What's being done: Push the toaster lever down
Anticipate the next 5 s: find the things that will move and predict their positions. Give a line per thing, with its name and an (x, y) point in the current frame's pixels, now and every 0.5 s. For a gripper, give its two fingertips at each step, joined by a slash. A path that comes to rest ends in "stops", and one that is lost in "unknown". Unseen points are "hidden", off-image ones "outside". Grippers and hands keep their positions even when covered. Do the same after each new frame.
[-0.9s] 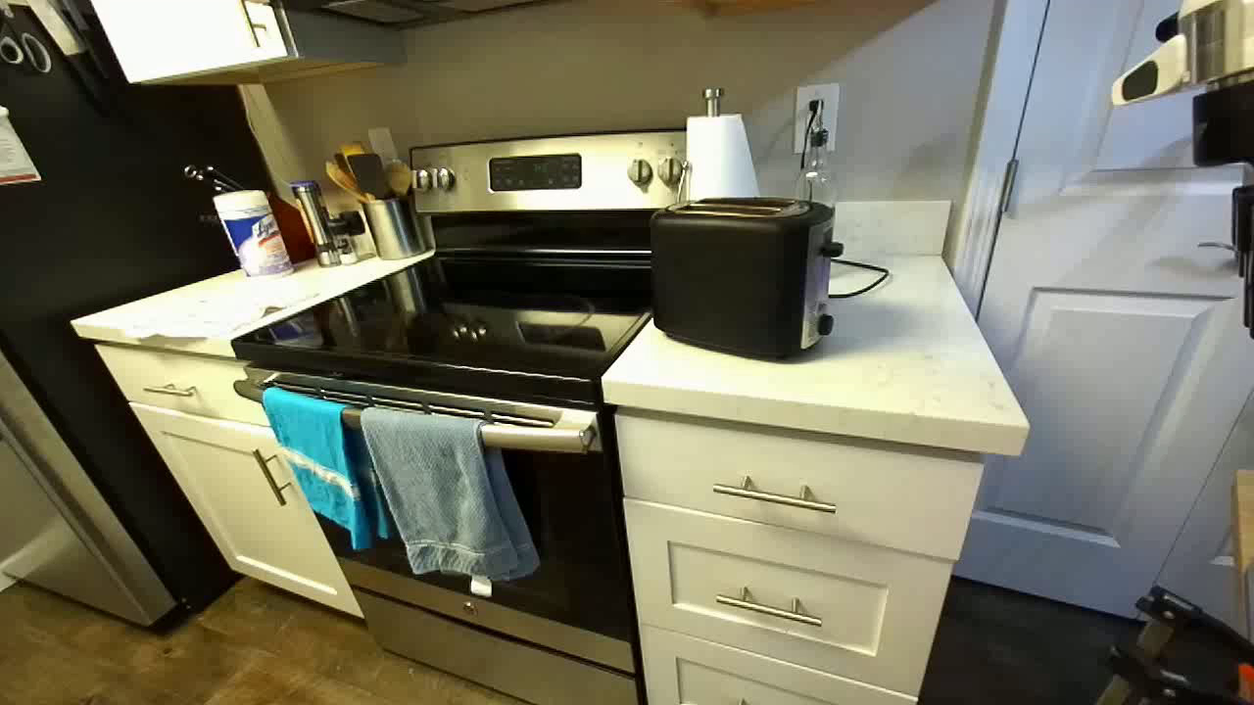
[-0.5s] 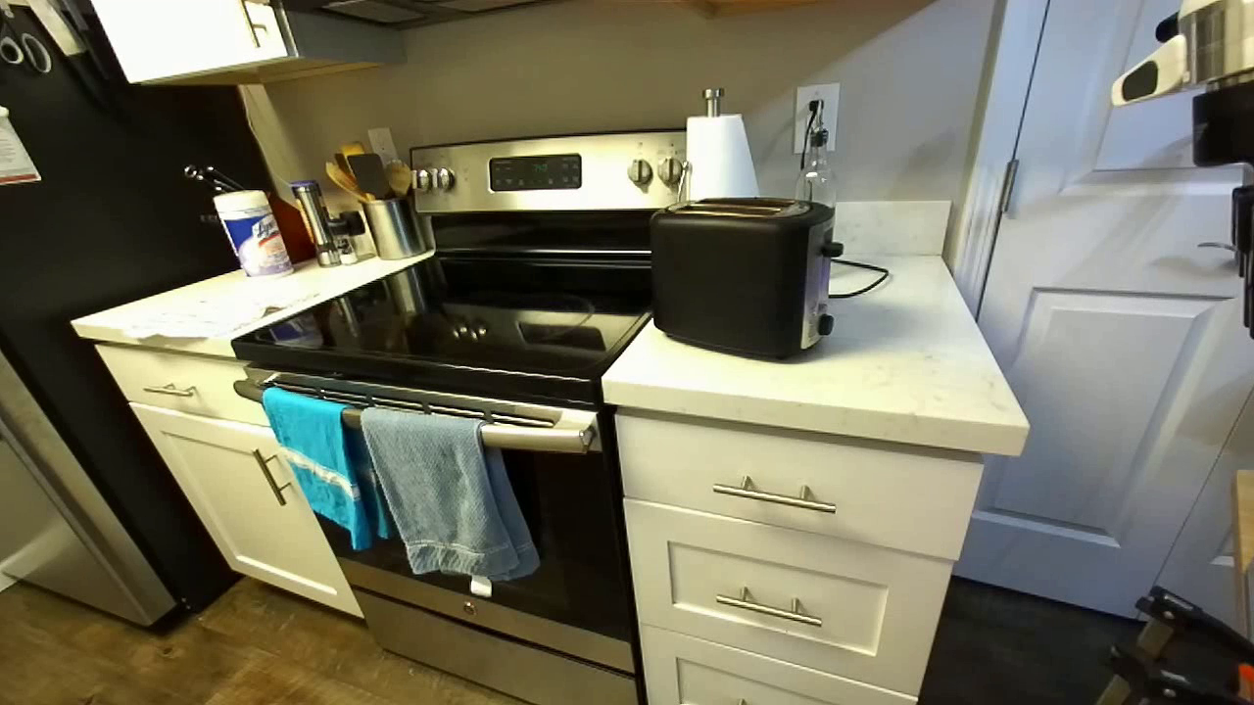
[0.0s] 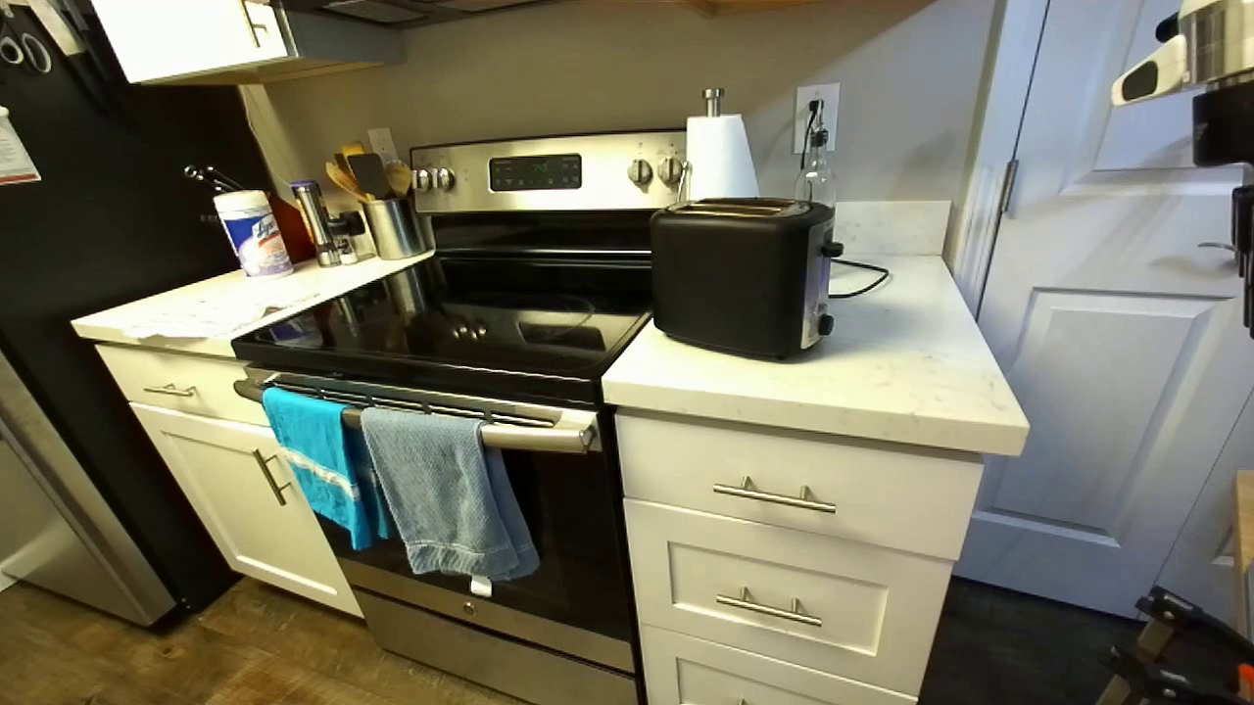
gripper: outside outside outside (1245, 315)/(1250, 332) (1086, 201)/(1059, 217) (1039, 197)/(1005, 212) (1035, 194)/(1001, 209) (955, 193)/(918, 206) (884, 206)/(856, 216) (864, 228)/(854, 231) (859, 215)/(858, 215)

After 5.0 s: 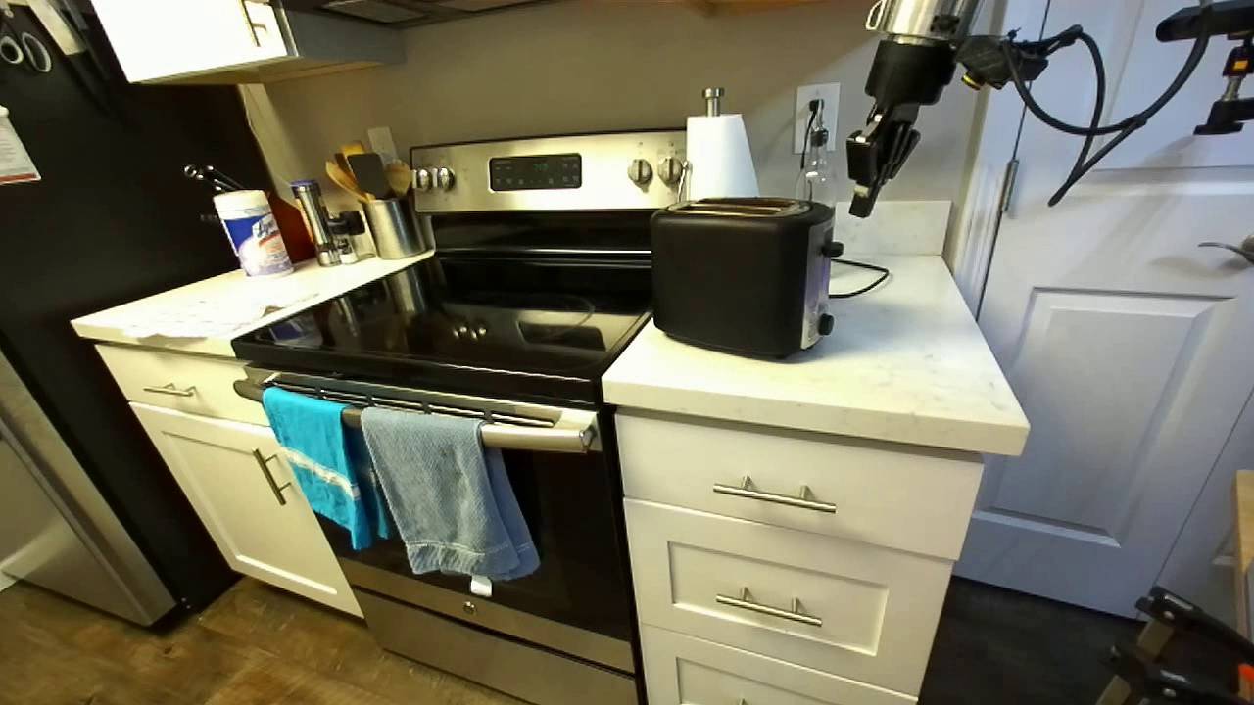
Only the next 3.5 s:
gripper: (859, 215)/(858, 215) (841, 214)/(841, 215) (839, 215)/(839, 215) (862, 217)/(862, 218) (863, 222)/(862, 223) (835, 246)/(835, 246) (827, 252)/(827, 252) (828, 254)/(828, 254)

